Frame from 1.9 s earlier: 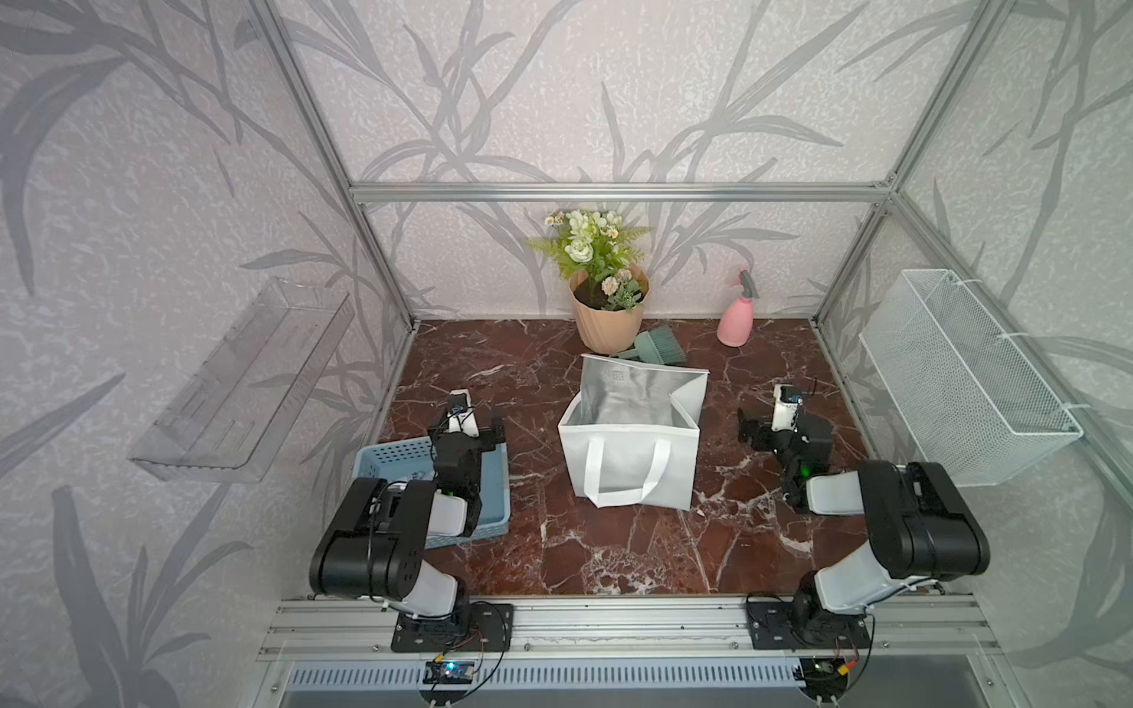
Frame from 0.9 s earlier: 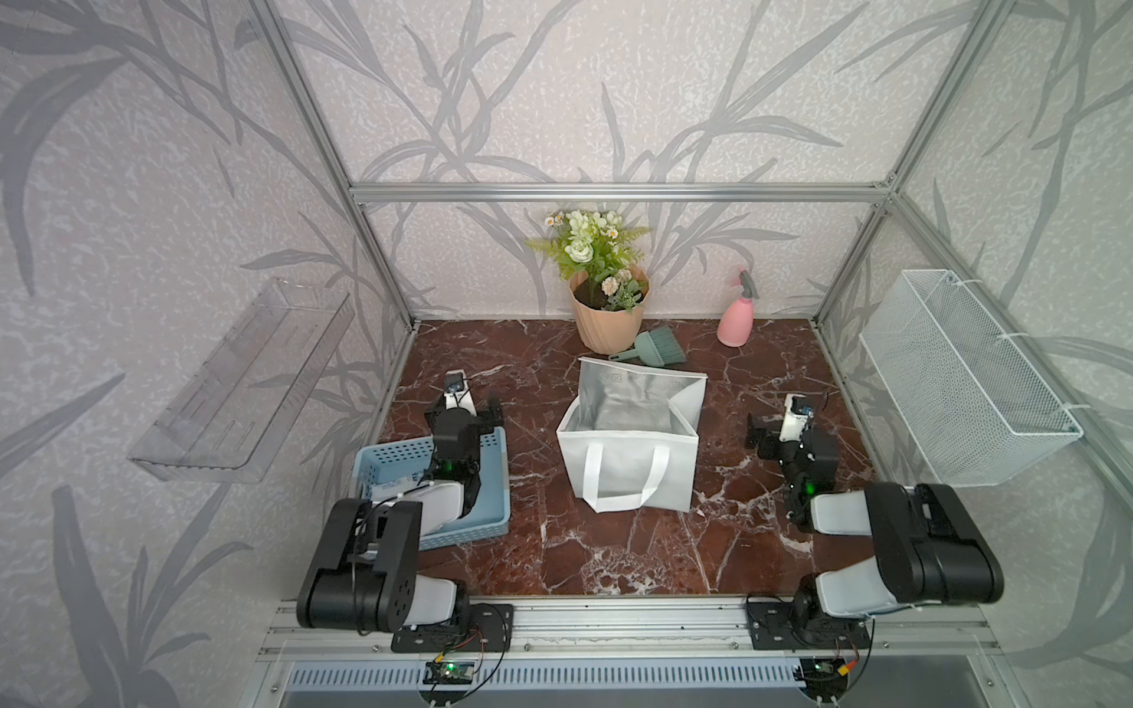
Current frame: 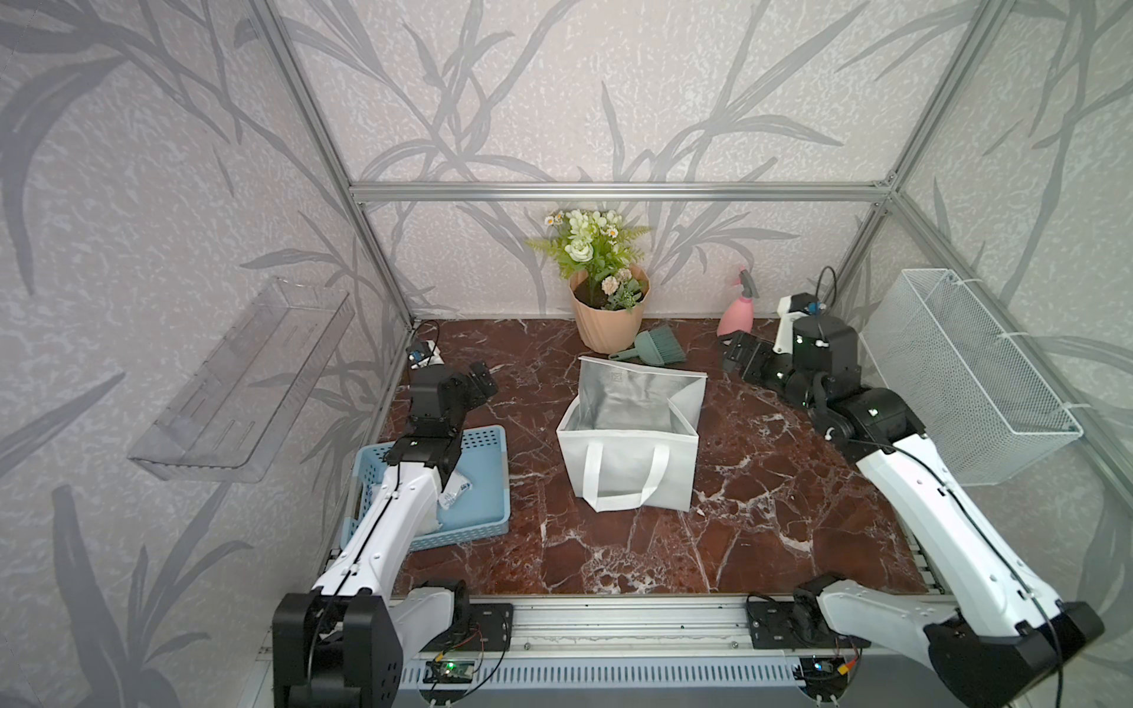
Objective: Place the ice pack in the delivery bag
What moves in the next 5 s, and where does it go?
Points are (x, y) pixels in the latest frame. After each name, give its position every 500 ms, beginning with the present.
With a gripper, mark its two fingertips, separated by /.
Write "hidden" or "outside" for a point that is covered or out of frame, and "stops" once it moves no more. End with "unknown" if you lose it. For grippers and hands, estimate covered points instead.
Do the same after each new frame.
white insulated delivery bag: (630, 437) (630, 437) (632, 433) (631, 433) (639, 434) (652, 429) stops
light blue plastic basket: (430, 487) (430, 487) (430, 487) (430, 487) (457, 480) (499, 459) (508, 455) stops
white ice pack with blue print: (451, 489) (451, 489) (451, 489) (451, 489) (474, 480) (508, 455) (516, 450) stops
white ice pack with blue print: hidden hidden hidden hidden (446, 480) (472, 464) stops
plain greyish white ice pack: (418, 517) (418, 517) (418, 517) (418, 517) (440, 508) (480, 485) (489, 480) stops
robot's left gripper: (440, 385)/(482, 364) (446, 387)/(488, 368) (446, 398)/(489, 380) (432, 442)/(470, 427) (477, 457)/(509, 448) (524, 411)/(555, 404) (488, 444)/(520, 423) (499, 454)/(528, 433) (507, 444)/(526, 432) (497, 421)/(517, 410) (496, 442)/(527, 428)
robot's right gripper: (721, 340)/(764, 356) (668, 397)/(712, 393) (666, 394)/(690, 391) (682, 390)/(683, 390) (689, 386)/(690, 386) (704, 386)/(704, 386) (700, 387)/(700, 387) (699, 387)/(700, 387) (699, 388)/(699, 388) stops

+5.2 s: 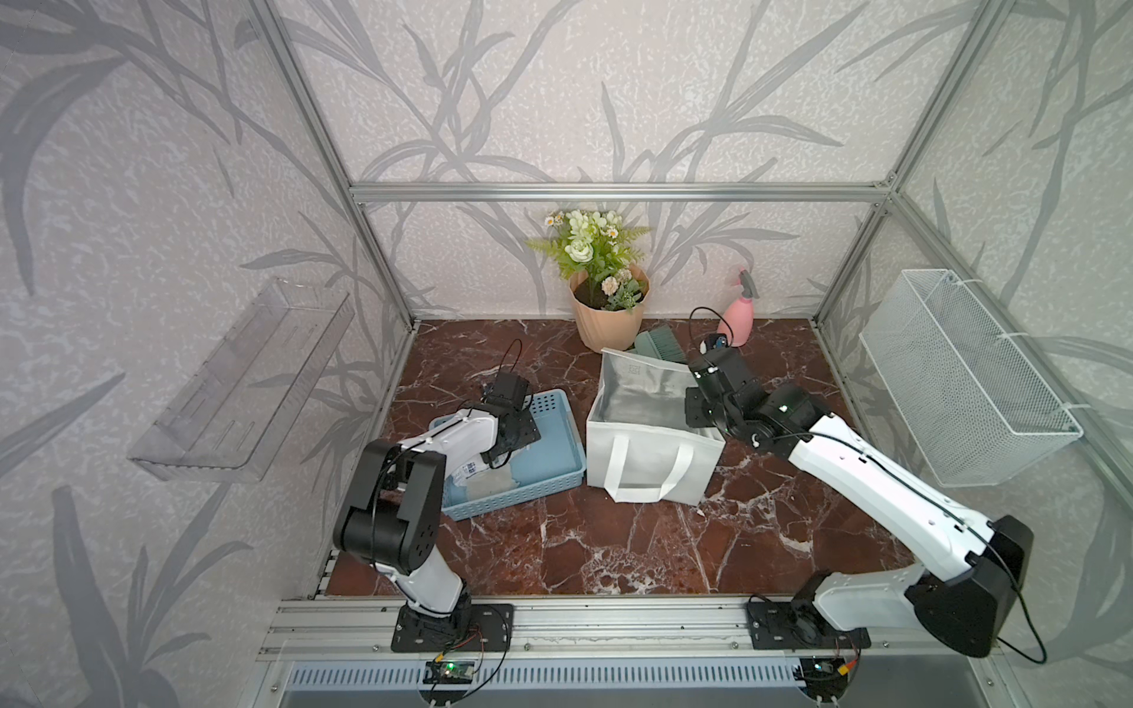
white ice pack with blue print: (517, 444) (517, 444) (519, 423) (586, 348) (658, 394) (669, 414) hidden hidden hidden hidden hidden
robot's left gripper: (496, 449)/(528, 434) (501, 443)/(525, 432) (502, 417)/(527, 406) (586, 341)/(611, 345) (645, 397)/(669, 407) (652, 406)/(673, 423) (657, 431)/(678, 452) (644, 400)/(677, 425) (515, 358)/(564, 356) (439, 461)/(480, 436) (447, 471)/(486, 445)

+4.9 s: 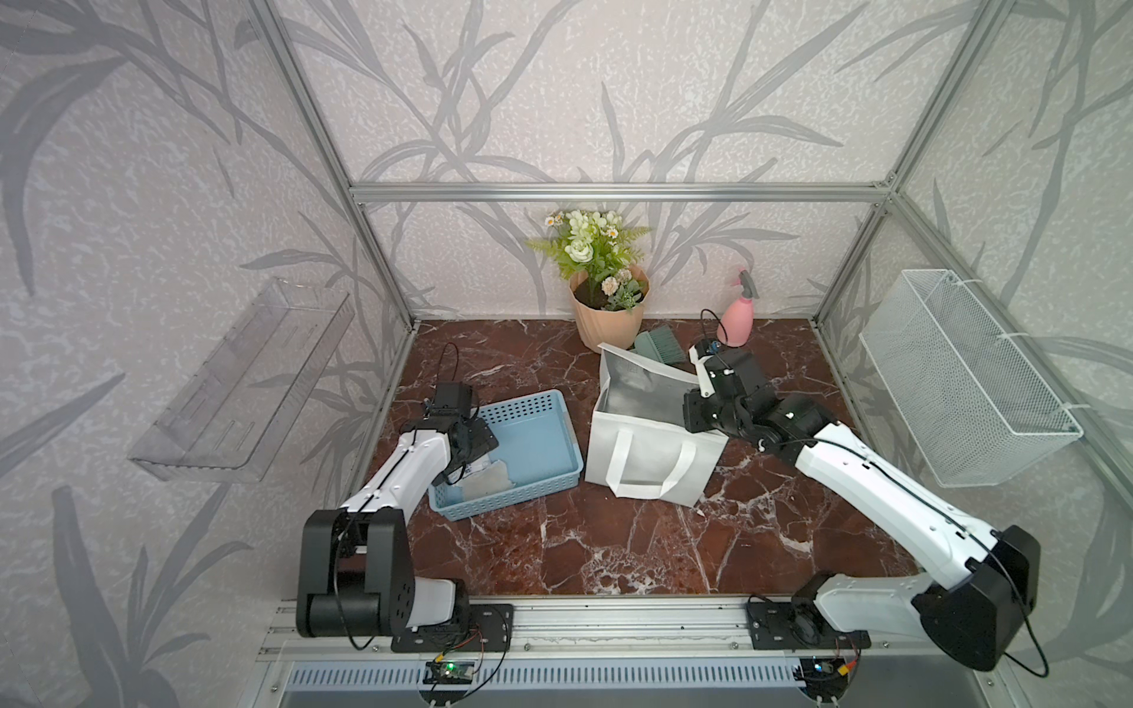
white ice pack with blue print: (471, 464) hidden hidden (510, 442) (515, 447) (517, 448) (516, 443) (521, 391) (577, 363) (648, 381) hidden
robot's left gripper: (442, 470)/(482, 444) (484, 457)/(521, 435) (487, 427)/(529, 416) (501, 430)/(541, 427) (508, 442)/(546, 440) (510, 438)/(536, 436) (511, 433)/(533, 430) (516, 388)/(536, 385) (573, 357)/(590, 359) (656, 394)/(672, 402) (646, 413)/(670, 430)

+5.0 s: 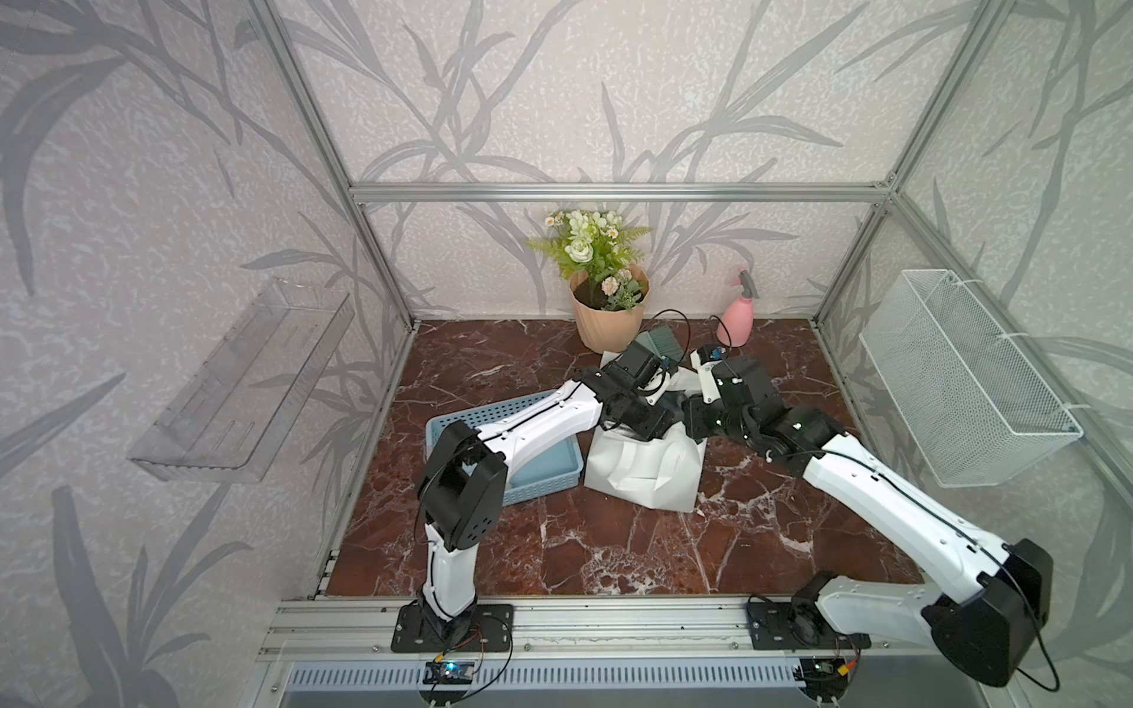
plain greyish white ice pack: hidden (485, 480) (485, 480) (485, 480) (485, 481) (485, 481) (485, 481) (485, 480) (493, 460) (497, 453) (500, 453)
robot's left gripper: (645, 412)/(669, 430) (617, 370)/(660, 391) (481, 413)/(528, 394) (475, 489)/(499, 449) (476, 479)/(495, 437) (471, 457)/(494, 417) (469, 496)/(492, 454) (475, 504)/(498, 463) (479, 442)/(503, 406) (478, 468)/(504, 433) (485, 468)/(510, 438)

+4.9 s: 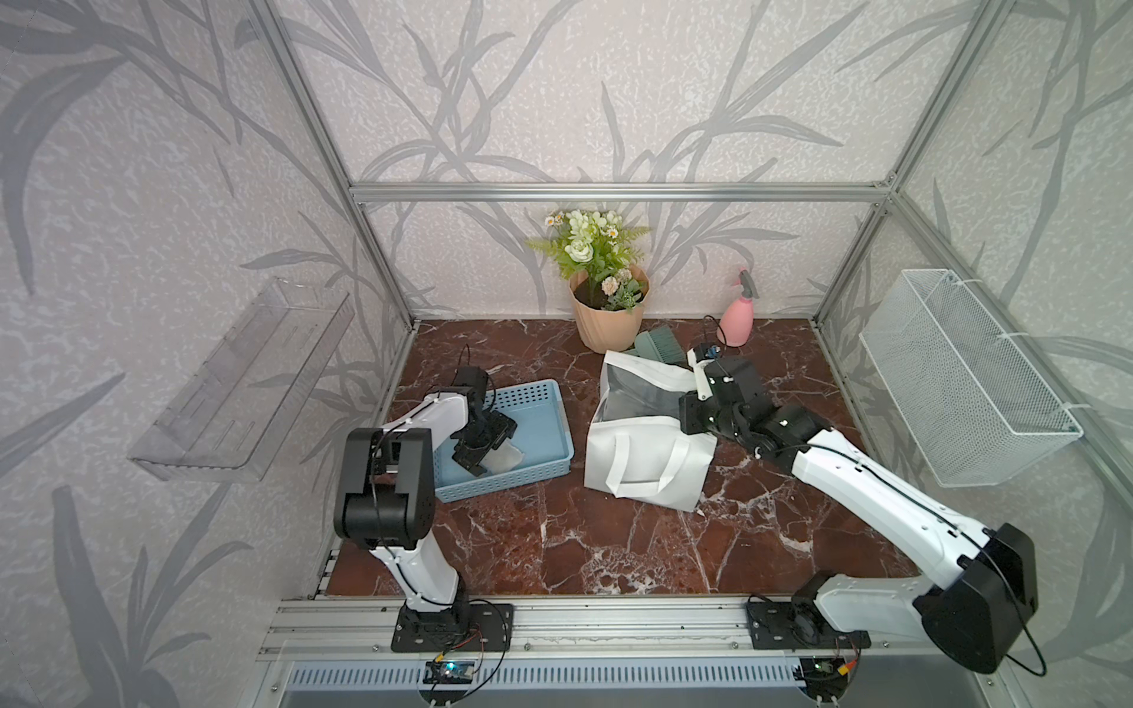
plain greyish white ice pack: (499, 455) (502, 446) (501, 443) (505, 430) (505, 405) (583, 331) (659, 400) hidden hidden hidden hidden
robot's left gripper: (485, 470)/(510, 439) (490, 452)/(505, 436) (490, 449)/(506, 433) (497, 438)/(508, 428) (491, 402)/(503, 392) (586, 317)/(602, 319) (659, 388)/(671, 397) (645, 413)/(666, 432) (632, 366)/(663, 389) (618, 340)/(649, 373) (611, 345)/(636, 377)
robot's right gripper: (680, 402)/(682, 402) (680, 402)/(682, 402) (680, 402)/(682, 402) (680, 403)/(682, 402) (680, 403)/(683, 403) (685, 404)/(687, 403) (687, 402)/(689, 401) (682, 406)/(684, 405) (690, 400)/(692, 399) (694, 390)/(696, 390) (701, 386)/(703, 385)

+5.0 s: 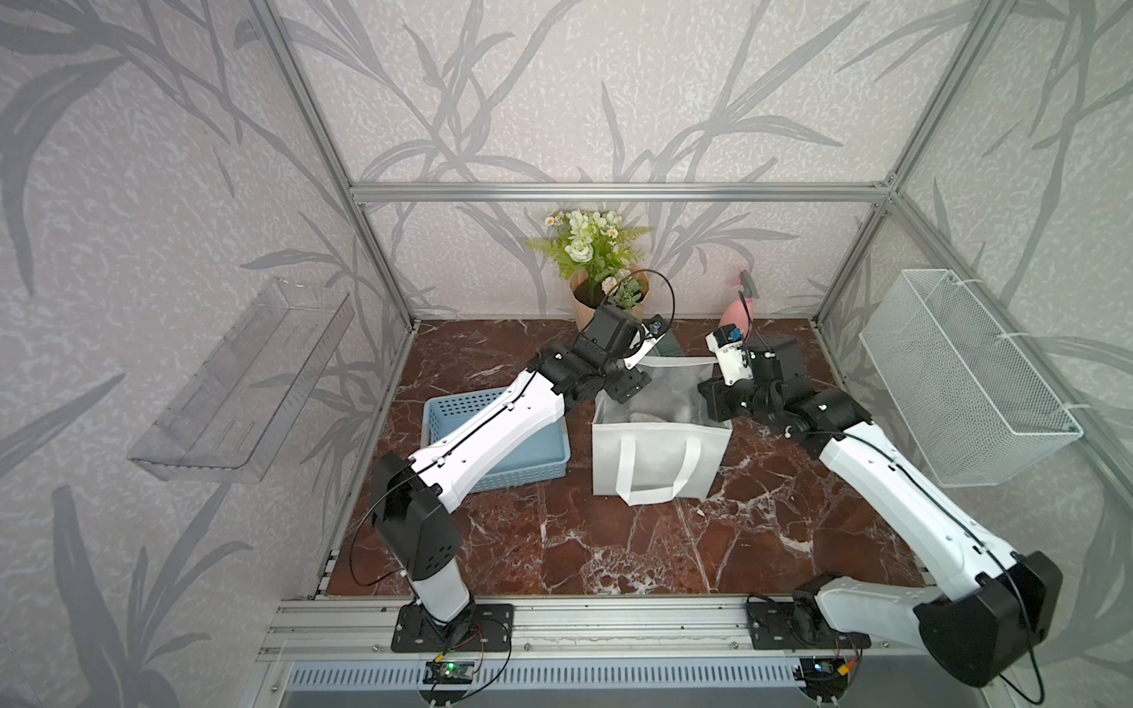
robot's left gripper: (612, 344)/(638, 376) (621, 368)/(642, 392) (635, 383)/(658, 406) (623, 369)/(649, 390) (612, 376)/(632, 390) (614, 383)/(623, 389) (612, 388)/(613, 389) (603, 383)/(604, 383) (610, 384)/(611, 384) stops
robot's right gripper: (700, 387)/(701, 387) (703, 362)/(704, 362) (687, 341)/(687, 341) (686, 337)/(703, 332) (670, 390)/(688, 382) (670, 392)/(688, 384) (662, 398)/(679, 389) (630, 421)/(643, 409) (603, 423)/(615, 407) (602, 418)/(614, 401) (600, 408)/(611, 395)

